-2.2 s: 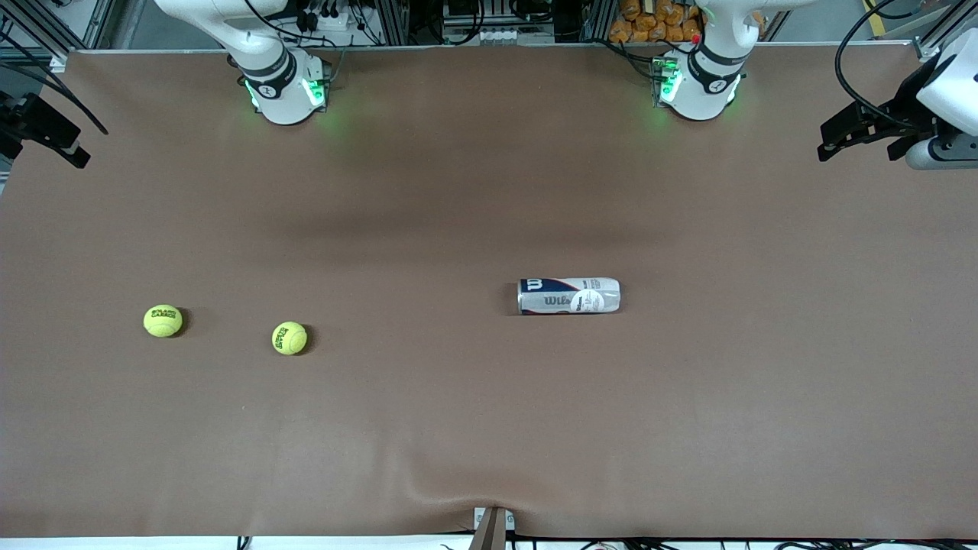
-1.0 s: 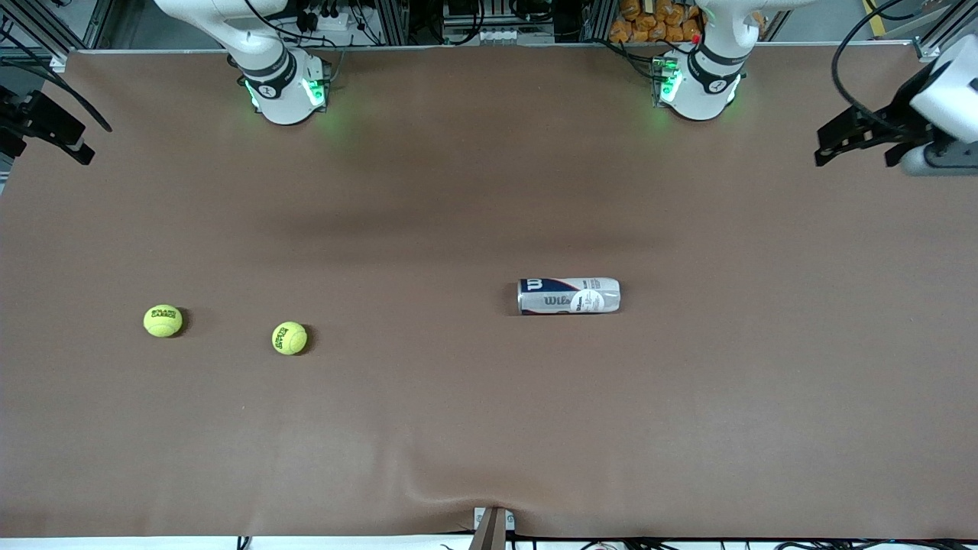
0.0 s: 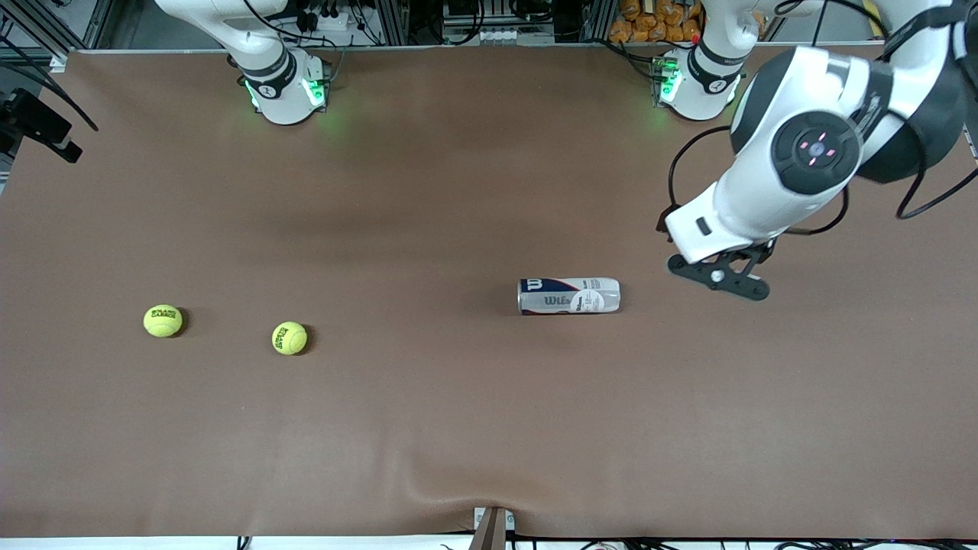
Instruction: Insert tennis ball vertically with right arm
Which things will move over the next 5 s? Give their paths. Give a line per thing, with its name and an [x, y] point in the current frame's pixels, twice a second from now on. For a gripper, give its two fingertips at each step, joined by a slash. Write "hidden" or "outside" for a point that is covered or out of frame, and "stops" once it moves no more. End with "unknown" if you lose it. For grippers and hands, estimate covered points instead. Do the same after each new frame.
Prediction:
yellow tennis ball: [289, 338] [289, 338] [289, 338] [289, 338] [289, 338] [289, 338] [289, 338] [289, 338] [289, 338] [289, 338] [268, 331]
robot's left gripper: [672, 238]/[728, 255] [638, 245]/[687, 266] [639, 248]/[678, 281] [626, 252]/[654, 291] [623, 264]/[643, 306] [611, 269]/[625, 311] [599, 268]/[611, 309] [596, 270]/[604, 311] [595, 274]/[601, 315] [594, 280]/[597, 320] [594, 283]/[594, 322]
robot's right gripper: [14, 149]/[78, 158] [56, 171]/[118, 177] [135, 216]/[192, 218] [192, 266]/[242, 267] [188, 270]/[238, 271] [210, 294]/[258, 295] [228, 329]/[273, 331] [246, 337]/[289, 338] [258, 335]/[299, 337] [273, 336]/[310, 338] [262, 340]/[292, 339]

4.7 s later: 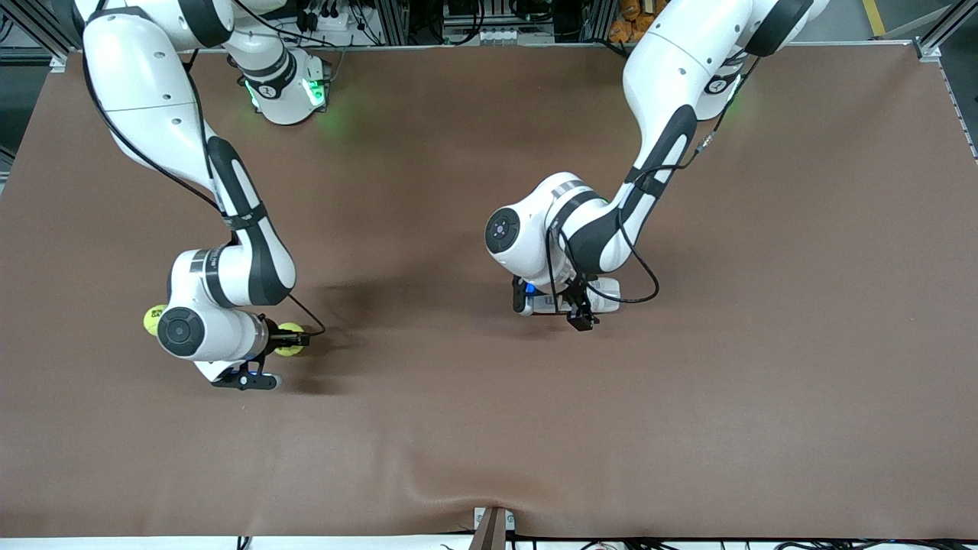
yellow tennis ball: [289, 338] [251, 326] [193, 271] [135, 222] [100, 192] [95, 198] [89, 205] stops
robot's right gripper: [273, 338]/[302, 340] [239, 328]/[270, 327] [174, 272]/[212, 270] [114, 216]/[158, 214] [82, 202]/[127, 201] [68, 211]/[111, 209] stops

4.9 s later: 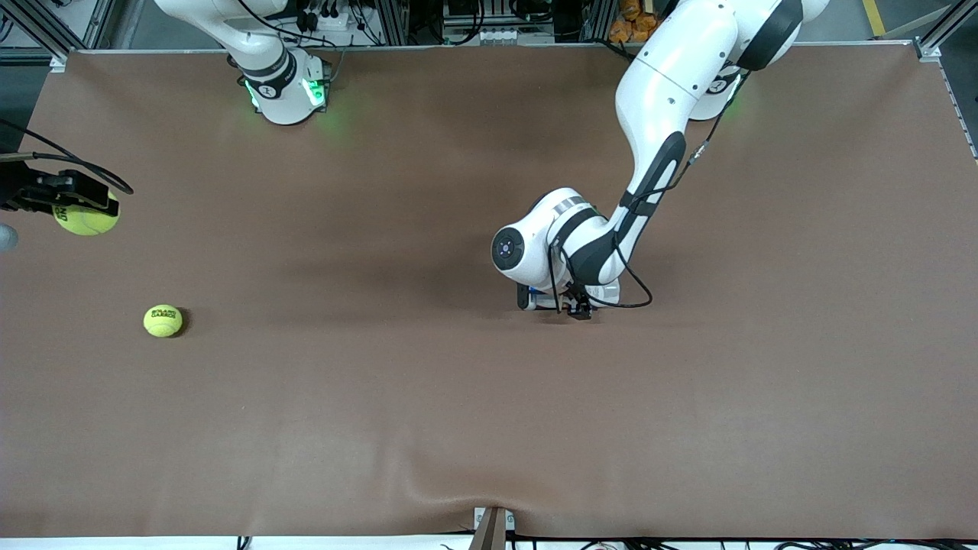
white and blue tennis ball can: [569, 293] [569, 293] [569, 293] [568, 293] [559, 294] [532, 297] [491, 304] [447, 309] [419, 308] stops
robot's left gripper: [591, 271]/[593, 307] [589, 275]/[591, 310] [590, 277]/[591, 309] [590, 279]/[591, 308] [585, 280]/[587, 309] [551, 285]/[553, 315] [507, 297]/[509, 326] [463, 311]/[470, 342] [431, 308]/[443, 338] [420, 312]/[435, 340] [409, 305]/[427, 331]

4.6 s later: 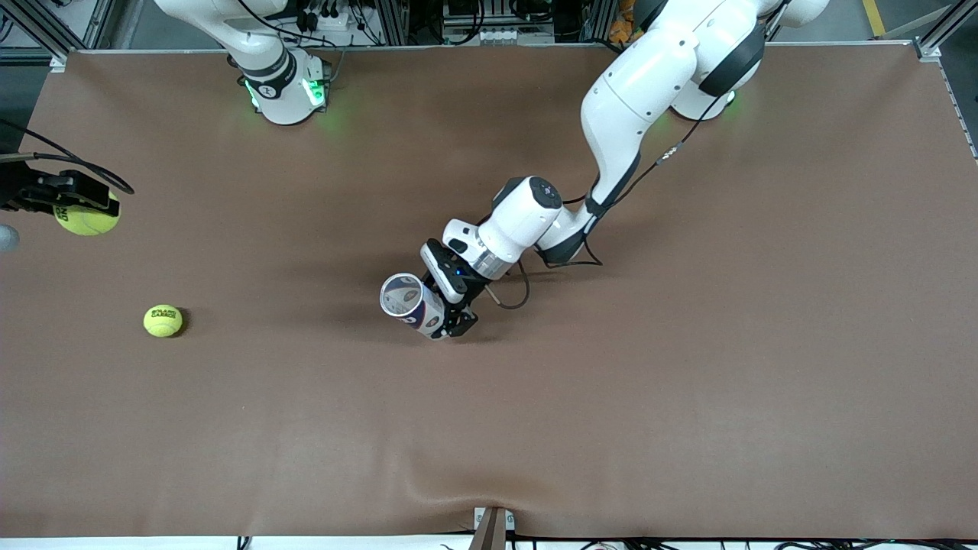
yellow tennis ball: [86, 209] [87, 209] [89, 209] [115, 214] [162, 224] [247, 241] [339, 259] [396, 276] [409, 287] stops
robot's right gripper: [73, 211]/[116, 210] [74, 212]/[117, 209] [75, 212]/[118, 209] [77, 212]/[121, 209] [131, 222]/[174, 222] [231, 237]/[272, 244] [330, 250]/[365, 262] [391, 262]/[422, 276] [395, 276]/[426, 290] stops

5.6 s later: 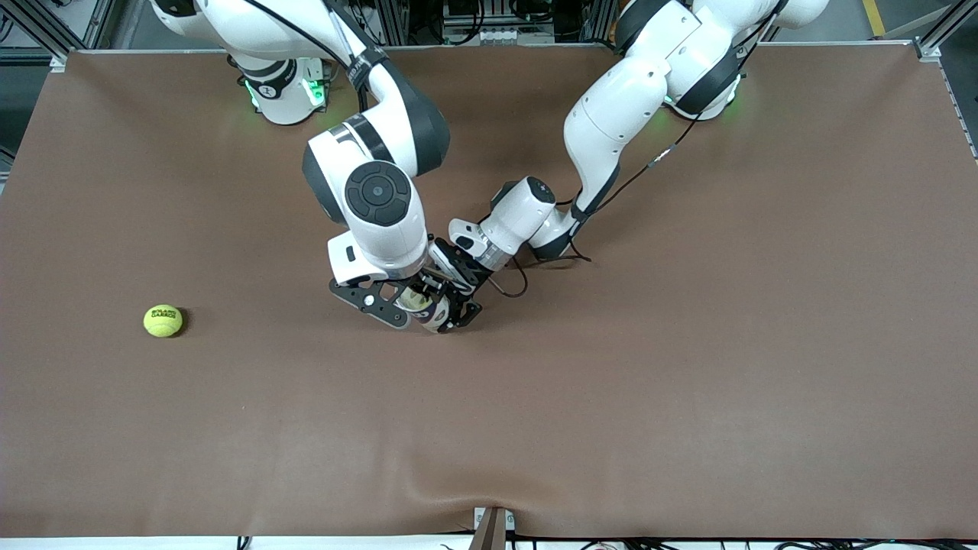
robot's right gripper: [390, 277]/[426, 295] [319, 259]/[359, 276] [149, 224]/[208, 237] [36, 225]/[97, 235] [3, 281]/[61, 288] [71, 324]/[120, 328] [120, 331]/[161, 336] [139, 329]/[178, 334] [144, 325]/[182, 329] [149, 330]/[176, 332] [131, 329]/[164, 333]

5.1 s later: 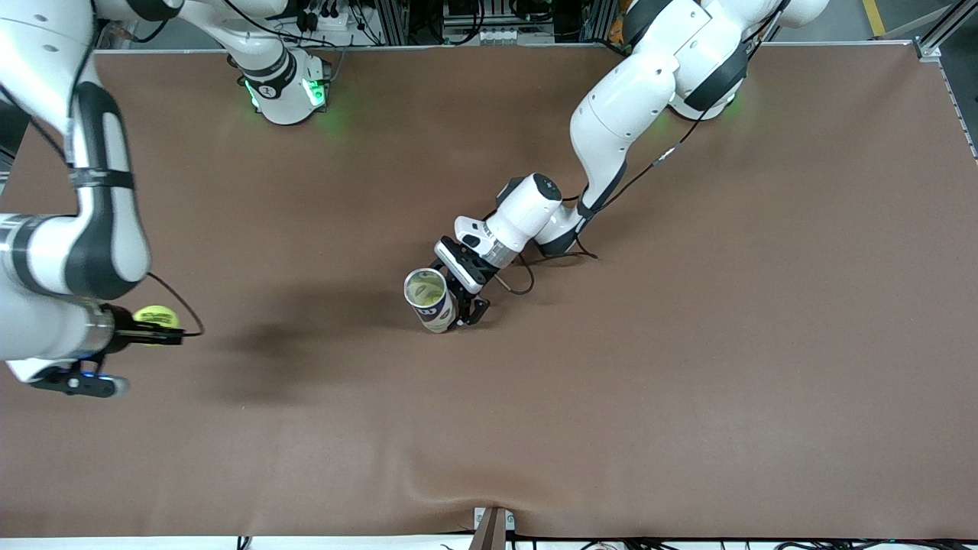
yellow tennis ball: [156, 324] [231, 312] [338, 288] [409, 287] [418, 293] [422, 300] [432, 304] stops
robot's left gripper: [423, 299]/[448, 329] [423, 299]/[448, 329] [424, 300]/[449, 330] [423, 300]/[449, 331] [423, 300]/[449, 331] [424, 300]/[449, 331] [425, 302]/[451, 333] [425, 302]/[451, 333] [427, 302]/[453, 333] [443, 296]/[469, 327] [475, 291]/[503, 320]
robot's right gripper: [145, 330]/[177, 335] [215, 317]/[248, 328] [321, 289]/[350, 307] [390, 282]/[415, 302] [399, 284]/[424, 303] [395, 278]/[430, 308] [390, 275]/[425, 307] [318, 261]/[359, 294] [170, 239]/[222, 264] [56, 245]/[114, 262] [29, 246]/[89, 262]

